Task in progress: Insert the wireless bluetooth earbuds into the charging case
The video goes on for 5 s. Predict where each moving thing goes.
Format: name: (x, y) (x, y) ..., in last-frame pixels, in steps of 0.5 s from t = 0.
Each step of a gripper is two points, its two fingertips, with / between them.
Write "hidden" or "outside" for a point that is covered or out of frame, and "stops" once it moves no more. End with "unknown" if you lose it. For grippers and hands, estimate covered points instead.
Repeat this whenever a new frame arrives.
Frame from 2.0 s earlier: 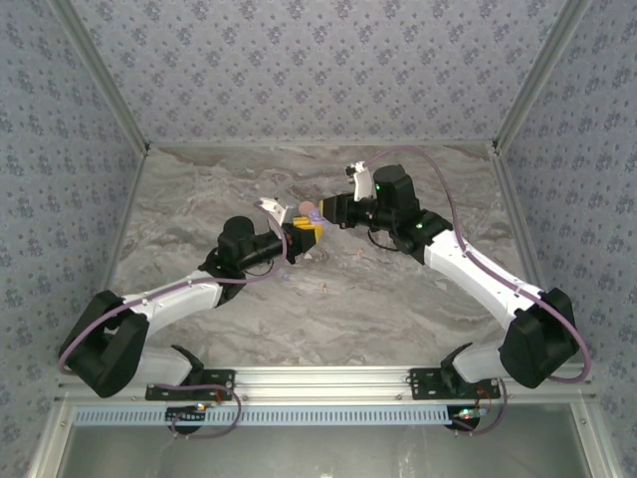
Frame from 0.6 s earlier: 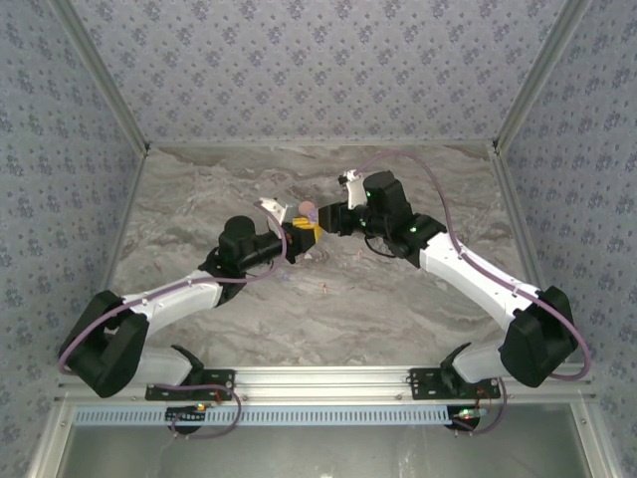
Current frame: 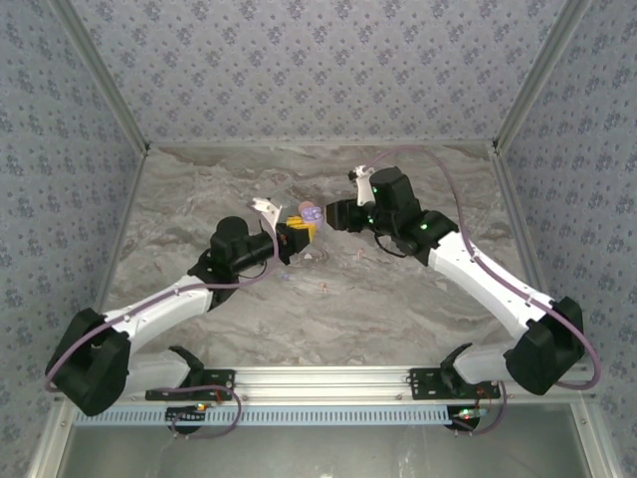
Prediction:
purple charging case: (312, 217) (290, 215) (273, 216) (266, 217) (265, 217) (264, 217) (264, 216) (266, 216) stops
purple earbud: (316, 213) (294, 212) (277, 213) (270, 214) (269, 214) (268, 214) (268, 213) (270, 213) stops
purple earbud: (285, 277) (285, 277) (285, 277) hidden hidden hidden hidden hidden hidden hidden (330, 257)
robot's left gripper: (309, 223)/(313, 226) (286, 222)/(292, 225) (269, 223)/(276, 226) (263, 224)/(270, 227) (262, 224)/(270, 227) (262, 223)/(269, 226) (262, 223)/(269, 226) (263, 224)/(270, 227) (265, 224)/(272, 227) stops
robot's right gripper: (328, 210)/(344, 207) (333, 232)/(348, 229) (298, 263)/(311, 260) (283, 271)/(295, 269) (281, 277)/(293, 274) (285, 277)/(294, 274) (308, 266)/(315, 264) (335, 260)/(344, 257) (334, 256)/(345, 252) (335, 262)/(339, 261) (340, 261)/(344, 261)

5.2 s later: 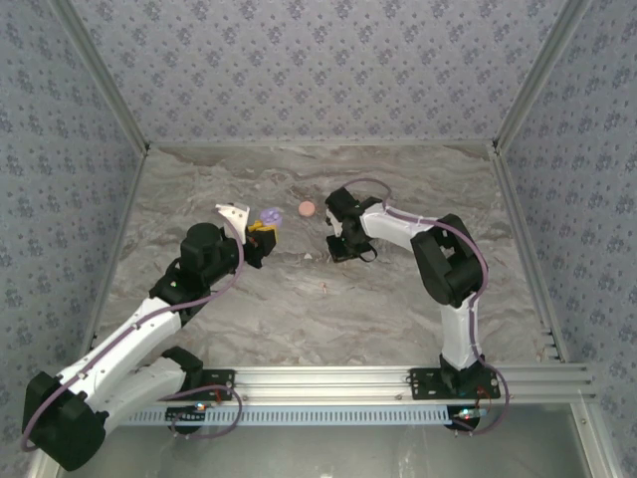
purple charging case: (271, 217) (271, 217) (271, 217) (271, 217) (271, 217) (271, 217) (271, 217) (271, 217) (273, 217) (281, 222) (293, 229)
purple earbud: (275, 214) (275, 214) (275, 214) (275, 214) (275, 214) (275, 214) (275, 214) (275, 214) (277, 215) (285, 221) (297, 228)
robot's left gripper: (268, 225)/(275, 228) (268, 225)/(275, 228) (268, 225)/(275, 227) (268, 225)/(275, 227) (268, 225)/(275, 227) (268, 224)/(275, 227) (268, 224)/(275, 226) (268, 224)/(275, 226) (269, 223)/(276, 226) (280, 229)/(286, 231) (291, 239)/(297, 240)
robot's right gripper: (338, 259)/(342, 258) (337, 254)/(342, 253) (329, 248)/(341, 246) (324, 249)/(338, 248) (324, 250)/(337, 249) (325, 251)/(337, 250) (325, 253)/(336, 251) (327, 253)/(335, 252) (328, 252)/(335, 252) (337, 245)/(344, 246) (342, 234)/(348, 235)

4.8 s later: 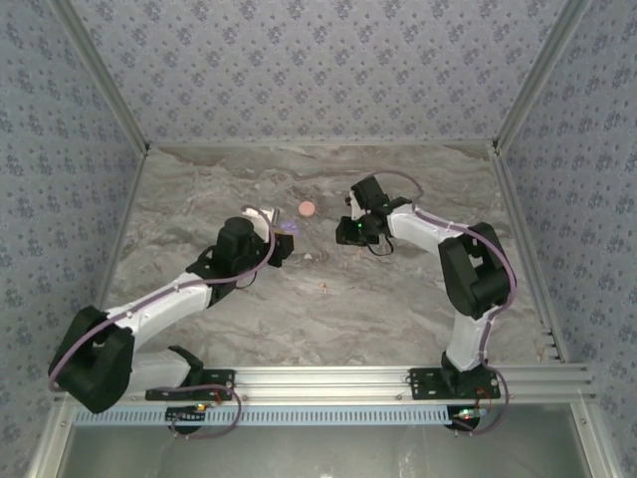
purple charging case: (289, 229) (301, 229) (312, 228) (321, 227) (322, 226) (322, 225) stops
purple earbud: (293, 228) (304, 227) (316, 227) (325, 225) (326, 224) (326, 223) hidden hidden hidden hidden (323, 219)
robot's left gripper: (287, 236)/(293, 237) (299, 239)/(304, 240) (310, 237)/(315, 238) (320, 233)/(324, 235) (322, 231)/(326, 233) stops
robot's right gripper: (340, 239)/(346, 240) (340, 224)/(346, 224) (336, 204)/(342, 204) (328, 203)/(333, 202) (323, 205)/(329, 205) (321, 207)/(327, 206) (320, 209)/(326, 208) (319, 212)/(324, 211) (318, 215)/(324, 213) (316, 218)/(326, 214) (325, 216)/(334, 213)

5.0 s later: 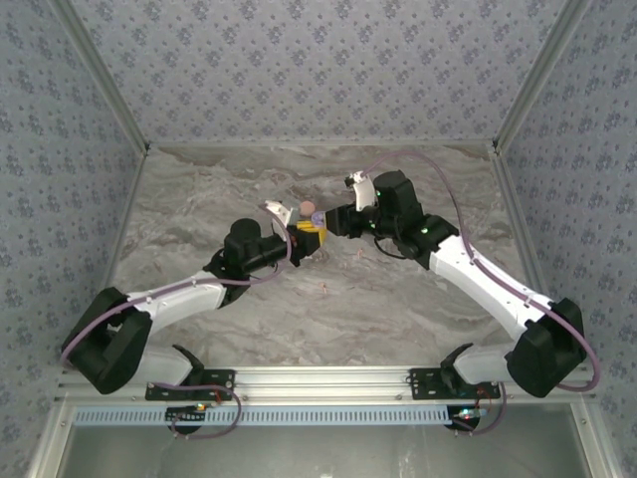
purple charging case: (320, 221) (322, 225) (323, 227) (323, 227) (323, 227) (320, 225) (323, 227) (329, 230) (334, 232) (336, 233) (325, 231)
robot's left gripper: (320, 228)/(324, 231) (322, 233)/(326, 237) (323, 236)/(327, 240) (323, 237)/(327, 242) (320, 234)/(324, 238) (319, 232)/(323, 236) (321, 234)/(324, 238) (330, 235)/(332, 240) (334, 237)/(336, 242) (334, 230)/(337, 234) (310, 227)/(315, 227)
robot's right gripper: (325, 217)/(334, 213) (327, 217)/(332, 215) (321, 219)/(325, 217) (319, 222)/(323, 220) (315, 223)/(319, 221) (322, 217)/(326, 214) (344, 210)/(349, 209) (344, 224)/(346, 224) (342, 222)/(343, 221) (351, 218)/(354, 217) (376, 218)/(380, 218)

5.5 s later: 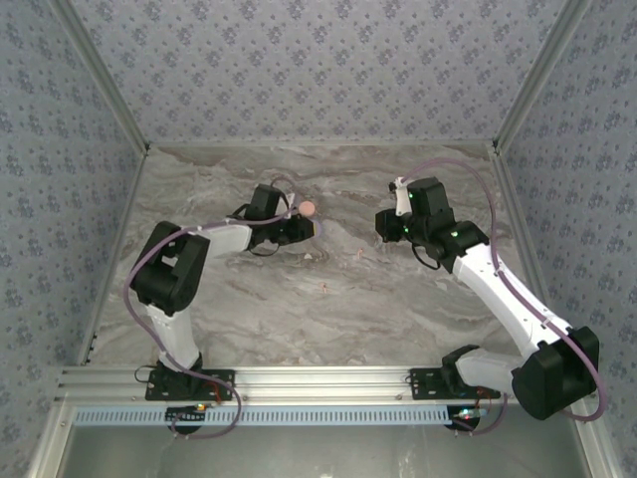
robot's left gripper: (311, 233)/(314, 232) (311, 235)/(314, 234) (311, 237)/(317, 235) (299, 236)/(315, 233) (293, 204)/(314, 205) (294, 206)/(316, 208) (300, 210)/(319, 211) (301, 216)/(320, 216) (280, 206)/(295, 200) (286, 214)/(296, 206) (293, 217)/(303, 209)
robot's right gripper: (378, 219)/(383, 219) (379, 221)/(384, 220) (379, 221)/(384, 221) (380, 221)/(385, 221) (382, 223)/(388, 222) (379, 230)/(385, 229) (374, 235)/(381, 235) (366, 234)/(372, 234) (341, 212)/(348, 213) (329, 201)/(336, 203) (322, 199)/(328, 202)

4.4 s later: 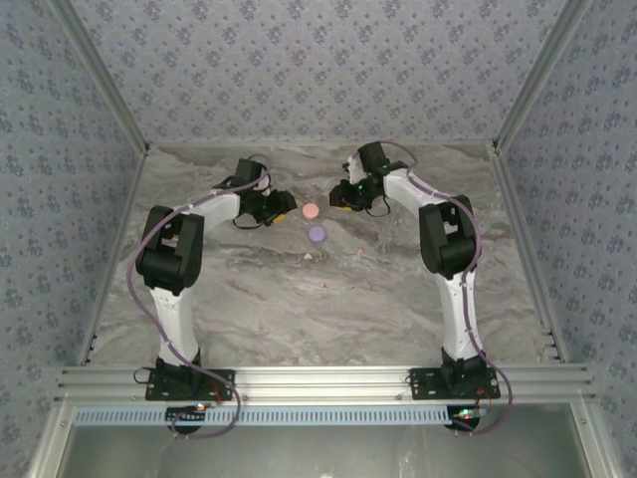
pink charging case: (311, 211) (311, 211) (311, 211) (310, 211) (310, 211) (310, 210) (312, 210) (310, 192) (316, 171) (323, 174) (325, 177)
robot's left gripper: (284, 216)/(295, 209) (290, 214)/(300, 205) (298, 219)/(308, 211) (300, 218)/(309, 210) (304, 216)/(311, 209) (306, 214)/(311, 208) (308, 212)/(312, 209) (307, 189)/(310, 186) (312, 171)/(315, 170) (320, 177)/(322, 177) (323, 178)/(325, 179)
robot's right gripper: (331, 204)/(338, 206) (322, 198)/(329, 201) (318, 201)/(324, 204) (315, 206)/(320, 208) (315, 206)/(318, 208) (315, 206)/(319, 208) (318, 208)/(325, 212) (352, 180)/(359, 185) (347, 169)/(354, 171) (333, 170)/(339, 170) (329, 175)/(334, 175)

